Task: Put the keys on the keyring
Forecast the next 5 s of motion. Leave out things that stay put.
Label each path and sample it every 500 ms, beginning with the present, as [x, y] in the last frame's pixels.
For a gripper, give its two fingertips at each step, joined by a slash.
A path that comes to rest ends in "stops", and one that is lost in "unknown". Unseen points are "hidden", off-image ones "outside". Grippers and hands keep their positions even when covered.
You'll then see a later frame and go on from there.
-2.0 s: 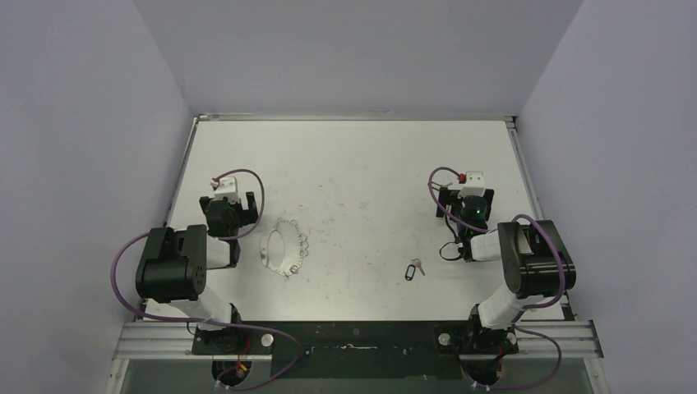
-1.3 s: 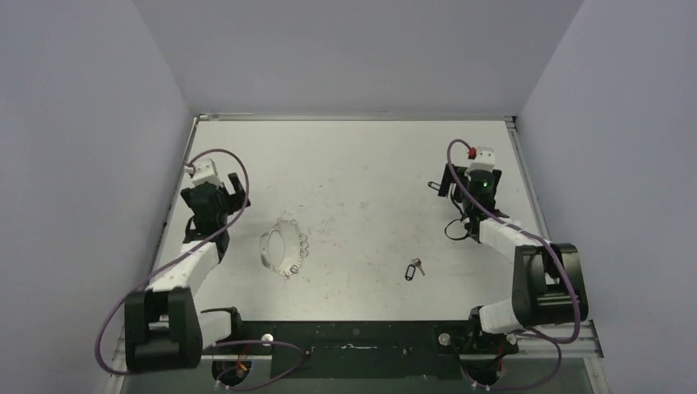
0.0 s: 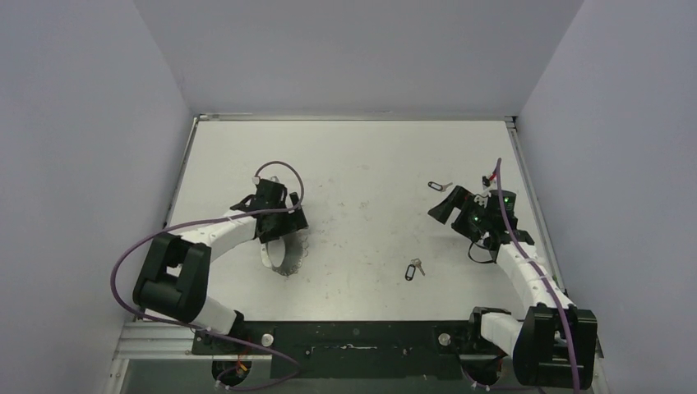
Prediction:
large metal keyring disc: [284, 247] [312, 235] [351, 234] [348, 238] [344, 242] [344, 243] [346, 239] stops
robot's left gripper: [277, 236]/[305, 226] [311, 214]/[341, 214] [348, 243]/[377, 247] [294, 246]/[319, 236] [303, 242]/[323, 233] [317, 232]/[335, 225] [323, 218]/[341, 213] [301, 230]/[322, 229] [290, 253]/[310, 250] [290, 258]/[310, 253] [288, 259]/[309, 254]
robot's right gripper: [430, 212]/[453, 225] [425, 218]/[449, 229] [412, 225]/[436, 234] [368, 237]/[389, 235] [356, 257]/[369, 254] [350, 267]/[365, 262] [360, 251]/[378, 241] [361, 251]/[377, 240] [353, 253]/[362, 247] [357, 258]/[364, 253] [357, 258]/[360, 256]

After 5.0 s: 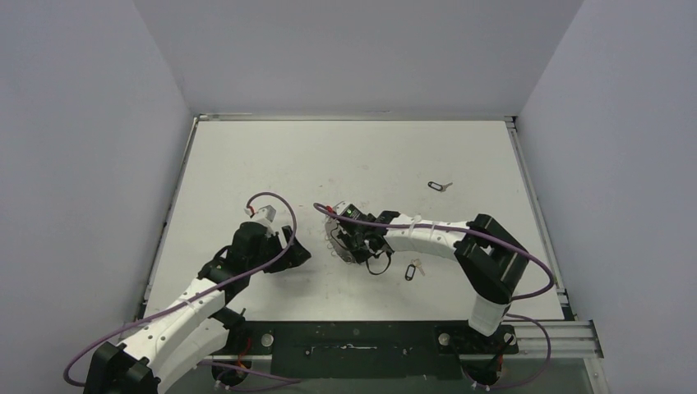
large metal keyring disc: [346, 237] [348, 234] [354, 239] [356, 242] [359, 246] [351, 252] [348, 255] [345, 257] [347, 264] stops
robot's left gripper: [288, 259]/[309, 254] [287, 258]/[308, 254] [304, 228]/[322, 232] [326, 229]/[337, 244] [351, 252]/[356, 267] [327, 237]/[337, 255] [331, 244]/[339, 256] [341, 243]/[345, 255] [340, 239]/[345, 253] [343, 244]/[346, 252] [347, 248]/[348, 252]
robot's right gripper: [357, 258]/[359, 256] [356, 246]/[357, 244] [362, 237]/[364, 235] [358, 234]/[359, 232] [348, 233]/[349, 231] [345, 233]/[346, 230] [344, 245]/[345, 242] stops

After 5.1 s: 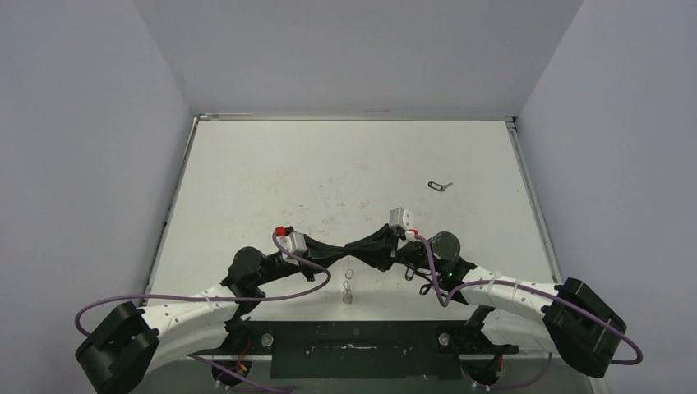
large metal keyring disc: [348, 268] [351, 261] [349, 269] [350, 264] [346, 262] [334, 260] stops
robot's left gripper: [347, 249]/[348, 251] [346, 247]/[348, 252] [348, 249]/[349, 253] [348, 250]/[349, 252] [341, 249]/[342, 251] [330, 243]/[331, 246] stops
robot's right gripper: [344, 249]/[344, 246] [344, 250]/[345, 247] [345, 251]/[346, 249] [345, 254]/[347, 246] [359, 245]/[376, 212] [371, 232]/[398, 211] [394, 228]/[426, 225] [412, 247]/[439, 246] [411, 256]/[427, 254] [413, 259]/[418, 258] [407, 258]/[414, 257]

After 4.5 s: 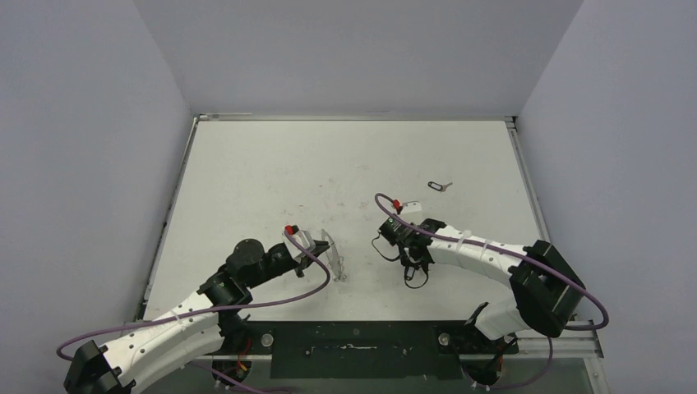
key with black tag: [414, 269] [414, 269] [414, 269] [414, 269] hidden [394, 241] [383, 242] [373, 248] [370, 255] stops
robot's left gripper: [328, 243]/[329, 245] [328, 243]/[329, 245] [328, 243]/[329, 245] [328, 243]/[329, 245] [328, 244]/[329, 245] [329, 244]/[330, 246] [334, 247]/[335, 249] [345, 247]/[346, 249] [355, 247]/[356, 249] stops
robot's right gripper: [413, 259]/[418, 258] [407, 258]/[414, 257] [407, 259]/[413, 258] [410, 262]/[415, 261] [413, 259]/[415, 259] [406, 234]/[408, 233] [382, 237]/[383, 236] [367, 247]/[369, 245] [366, 255]/[367, 253] [363, 256]/[364, 254] [359, 250]/[360, 248]

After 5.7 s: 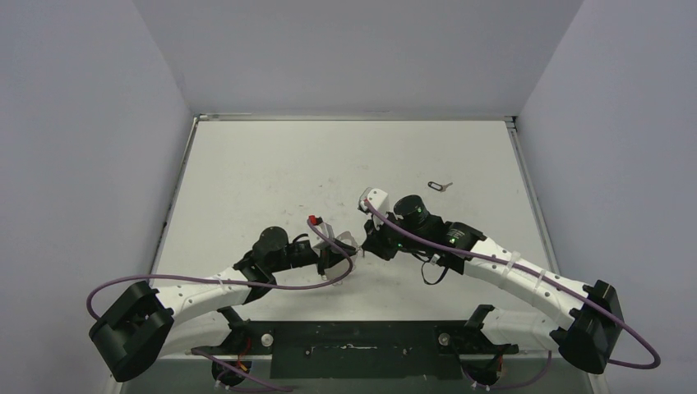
large metal keyring disc: [342, 255] [343, 256] [346, 261] [347, 264] [347, 264] [348, 266] [351, 267] [352, 265] [352, 263] [352, 262] [345, 258]
key with black tag: [365, 250] [361, 256] [355, 260] [353, 263] [353, 263] [358, 265] [367, 269] [372, 272] [372, 272] [370, 271] hidden
robot's left gripper: [356, 249]/[356, 251] [354, 249]/[355, 251] [347, 254]/[348, 256] [347, 257]/[348, 259] [347, 257]/[348, 259] [345, 250]/[348, 265] [343, 245]/[348, 261] [355, 254]/[358, 269] [361, 263]/[362, 271] [364, 266]/[364, 270] [360, 262]/[361, 264]
robot's right gripper: [363, 246]/[364, 244] [361, 252]/[374, 233] [359, 269]/[363, 248] [352, 262]/[353, 252] [349, 259]/[349, 254] [350, 260]/[351, 257] [365, 264]/[366, 262] [367, 266]/[368, 264] [365, 267]/[365, 265] [364, 268]/[364, 266] [363, 270]/[365, 258]

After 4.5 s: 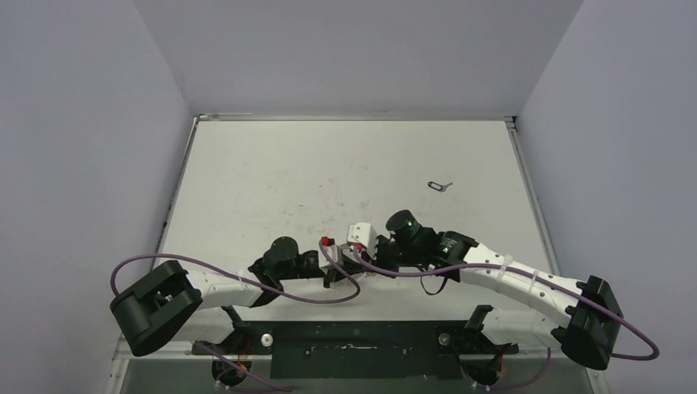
large metal keyring disc: [352, 262] [345, 258] [343, 263] [345, 266] [345, 267] [345, 266] [341, 268] [335, 271] stops
robot's left gripper: [364, 267]/[365, 269] [359, 261]/[360, 264] [355, 262]/[356, 265] [355, 263]/[355, 265] [354, 263]/[355, 265] [343, 252]/[347, 267] [342, 257]/[346, 270] [353, 257]/[356, 267] [344, 260]/[347, 271] [344, 265]/[347, 275] [349, 264]/[351, 273]

